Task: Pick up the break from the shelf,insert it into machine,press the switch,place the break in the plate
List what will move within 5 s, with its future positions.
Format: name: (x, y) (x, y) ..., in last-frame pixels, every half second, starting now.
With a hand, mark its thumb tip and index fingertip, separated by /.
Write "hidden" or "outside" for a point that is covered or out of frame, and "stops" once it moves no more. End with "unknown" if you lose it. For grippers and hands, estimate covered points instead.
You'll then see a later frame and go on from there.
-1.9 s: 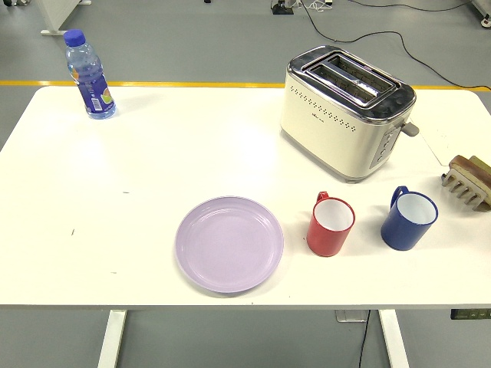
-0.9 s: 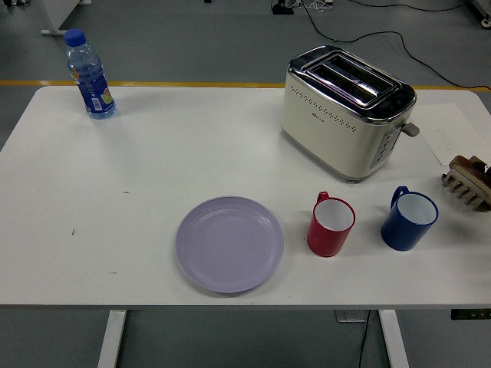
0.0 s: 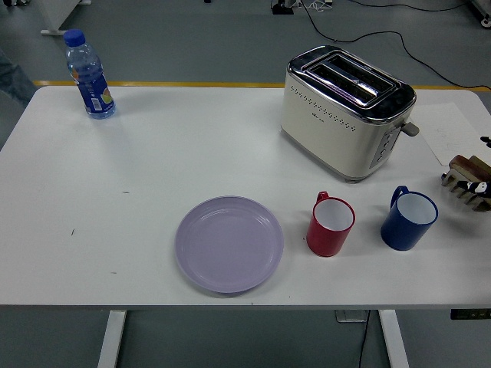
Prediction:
slice of bread: (474, 181) (474, 181) (475, 179) (476, 177) (476, 176) (479, 173) (481, 165) (485, 151) (489, 123) (489, 78) (489, 40)
black and white robot hand: (458, 183)/(481, 139) (460, 182)/(480, 144) (468, 179)/(482, 148) (469, 174)/(476, 148) (471, 173)/(475, 149) (480, 166)/(483, 146) (487, 154)/(488, 138) (489, 146)/(489, 133) outside outside outside

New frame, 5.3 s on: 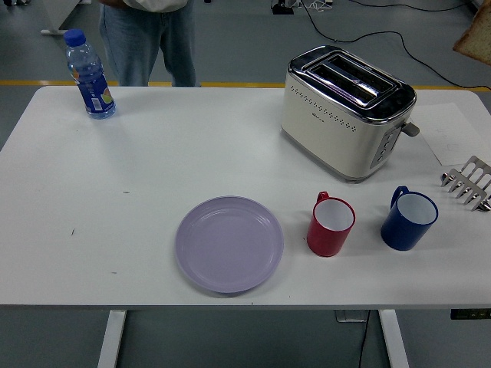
slice of bread: (489, 36) (480, 33) (462, 30) (444, 25) (423, 25) (399, 26) (381, 26) (370, 30) (371, 35) (372, 36) (362, 40)
black and white robot hand: outside outside (481, 3)/(485, 0) (461, 1)/(468, 0) (438, 1)/(445, 0) (413, 3)/(421, 0) (396, 3)/(403, 0) (381, 5)/(390, 0) (377, 10)/(386, 4) (373, 11)/(383, 6) (364, 14)/(373, 8)

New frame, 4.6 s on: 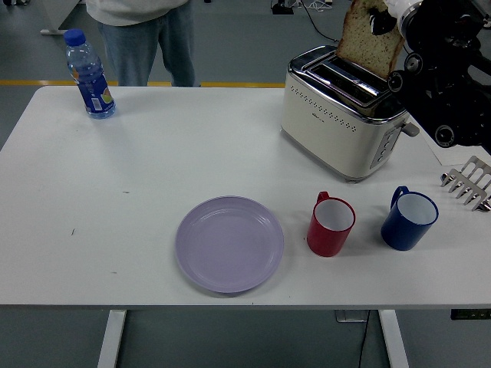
slice of bread: (371, 36) (360, 41) (350, 46) (352, 51) (354, 56) (356, 62) (356, 68) (353, 67) (336, 92) (339, 89) (340, 88)
black and white robot hand: (372, 11)/(382, 5) (362, 15)/(371, 9) (352, 19)/(361, 13) (354, 25)/(363, 18) (357, 31)/(365, 23) (358, 38)/(365, 29) (354, 45)/(362, 30) (344, 53)/(355, 21) (345, 47)/(351, 21) (367, 35)/(375, 6) (400, 25)/(406, 0)

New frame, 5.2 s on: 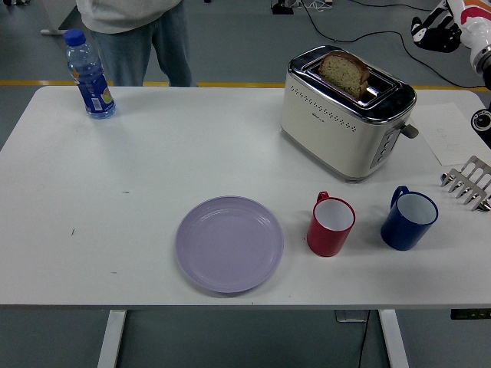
slice of bread: (340, 88) (340, 88) (340, 88) (340, 88) (340, 88) (337, 102) (340, 85) stops
gray toaster lever: (410, 132) (410, 132) (410, 132) (410, 132) (410, 132) (403, 144) (410, 130) stops
black and white robot hand: (417, 21)/(420, 0) (427, 26)/(424, 8) (447, 29)/(443, 13) (460, 37)/(450, 26) (460, 61)/(449, 52) (423, 152)/(411, 149) (433, 150)/(421, 148) (449, 138)/(437, 135) (472, 118)/(460, 113) (467, 91)/(466, 79) (451, 70)/(458, 54)

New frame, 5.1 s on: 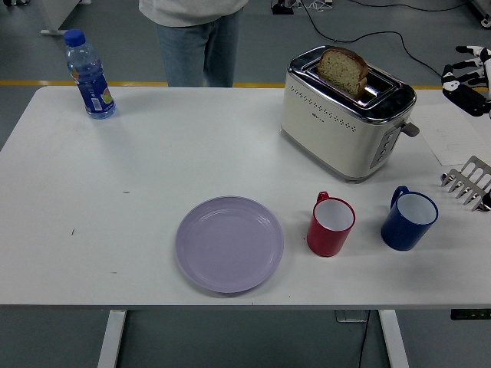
black and white robot hand: (448, 67)/(456, 49) (401, 54)/(424, 22) (368, 49)/(395, 10) (354, 53)/(379, 13) (347, 54)/(372, 13) (336, 56)/(358, 15) (327, 57)/(347, 19) (321, 57)/(338, 22) (319, 60)/(334, 30) (324, 67)/(338, 41) (328, 71)/(342, 47)

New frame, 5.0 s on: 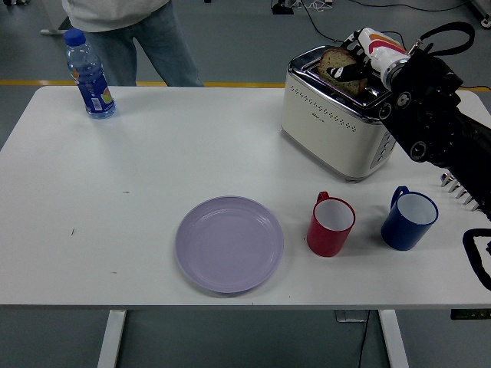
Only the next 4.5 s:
slice of bread: (340, 85) (340, 85) (340, 85) (340, 84) (340, 81) (339, 76) (340, 65) (344, 50) (349, 32) (350, 28)
black and white robot hand: (328, 71)/(342, 47) (335, 70)/(345, 48) (338, 67)/(346, 48) (338, 64)/(344, 46) (334, 60)/(337, 43) (328, 56)/(330, 39) (329, 42)/(330, 26) (336, 24)/(338, 9) (344, 4)/(346, 0) (347, 1)/(349, 0)

